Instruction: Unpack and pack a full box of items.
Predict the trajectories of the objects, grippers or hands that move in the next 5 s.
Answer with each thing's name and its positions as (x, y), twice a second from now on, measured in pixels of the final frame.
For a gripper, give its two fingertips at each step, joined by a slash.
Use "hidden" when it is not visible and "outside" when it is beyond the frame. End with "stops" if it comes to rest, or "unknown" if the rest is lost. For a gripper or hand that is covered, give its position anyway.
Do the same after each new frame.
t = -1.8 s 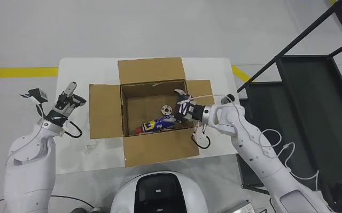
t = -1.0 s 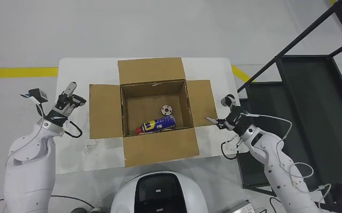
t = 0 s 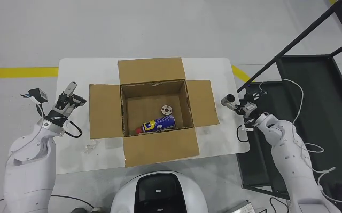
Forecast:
dark metal cylinder: (228, 100) (228, 100) (228, 100) (226, 100) (224, 95) (207, 99) (196, 104) (189, 106) (177, 107) (161, 108) (152, 109)
robot's right gripper: (225, 105)/(244, 95) (220, 103)/(240, 94) (217, 105)/(236, 97) (219, 102)/(228, 98) (219, 96)/(224, 93) (214, 92)/(219, 85) (187, 113)/(190, 104) (187, 113)/(190, 104) (160, 115)/(160, 105) (150, 110)/(150, 101) (149, 117)/(149, 110)

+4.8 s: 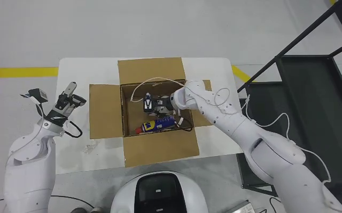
robot's left gripper: (83, 95)/(74, 83) (83, 95)/(74, 83) (83, 95)/(74, 83) (83, 95)/(74, 83) (85, 100)/(80, 88) (105, 96)/(91, 83) (131, 95)/(127, 81) stops
robot's right gripper: (150, 116)/(149, 107) (149, 115)/(149, 107) (149, 120)/(150, 98) (143, 121)/(142, 92) (168, 129)/(166, 98) (194, 128)/(194, 98) stops

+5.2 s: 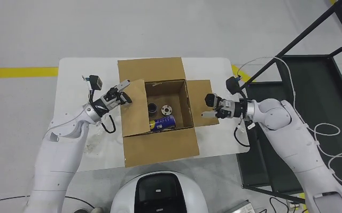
robot's left gripper: (131, 95)/(128, 81) (131, 95)/(128, 81) (131, 95)/(128, 81) (134, 95)/(136, 82) (130, 95)/(131, 83) (129, 96)/(134, 85) (116, 81)/(117, 69) (103, 72)/(106, 57) (104, 72)/(107, 57) (107, 75)/(115, 59) (119, 70)/(123, 54)
robot's right gripper: (202, 117)/(204, 98) (218, 101)/(222, 103) (208, 102)/(207, 105) (200, 104)/(188, 105) (177, 115)/(178, 110) (172, 118)/(176, 109) (202, 113)/(200, 109) (205, 135)/(203, 134) (205, 135)/(203, 134) (198, 146)/(200, 148) (194, 148)/(196, 150)

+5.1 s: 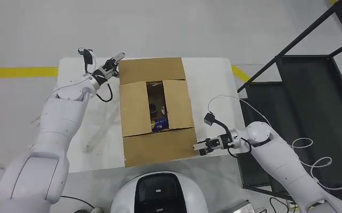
cardboard box: (157, 111) (158, 109) (158, 103) (158, 110) stops
robot's left gripper: (120, 70)/(123, 54) (123, 68)/(123, 57) (123, 67)/(122, 61) (129, 82)/(130, 82) (130, 93)/(135, 94) (127, 95)/(132, 95) (117, 92)/(118, 89) (110, 100)/(108, 95) (110, 101)/(108, 95) (110, 111)/(108, 104) (110, 124)/(101, 115)
robot's right gripper: (194, 147)/(196, 150) (200, 144)/(193, 153) (202, 131)/(188, 141) (195, 112)/(186, 121) (188, 101)/(187, 107) (180, 97)/(184, 105) stops

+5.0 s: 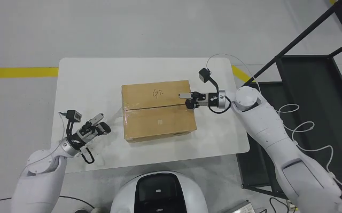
clear tape strip: (103, 131) (103, 131) (103, 131) (103, 131) (104, 129) (107, 121) (106, 111) (108, 105) (123, 104) (132, 105) (136, 107)
robot's left gripper: (110, 124)/(101, 115) (110, 124)/(101, 115) (107, 128)/(93, 109) (108, 126)/(91, 107) (113, 123)/(99, 103) (113, 119)/(104, 105) (106, 109)/(100, 102) (108, 101)/(108, 100) (125, 100)/(125, 99) (137, 102)/(137, 102) (144, 107)/(146, 104)

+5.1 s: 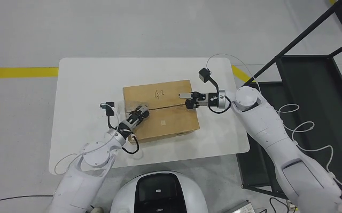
clear tape strip: (137, 108) (138, 108) (138, 108) (138, 107) (138, 107) (138, 107) (139, 108) (144, 108) (148, 108) (153, 108) (154, 108)
robot's left gripper: (146, 109)/(147, 105) (146, 114)/(154, 104) (152, 111)/(155, 103) (148, 119)/(144, 107) (133, 109)/(118, 97) (125, 106)/(121, 95) (136, 106)/(137, 96) (148, 106)/(154, 96) (157, 104)/(165, 94) (170, 103)/(181, 93) (177, 100)/(182, 92)
robot's right gripper: (179, 95)/(185, 103) (179, 95)/(185, 103) (180, 94)/(185, 103) (206, 79)/(202, 92) (211, 78)/(206, 91) (209, 79)/(205, 92) (206, 81)/(203, 93) (209, 80)/(206, 93) (211, 79)/(208, 92) stops

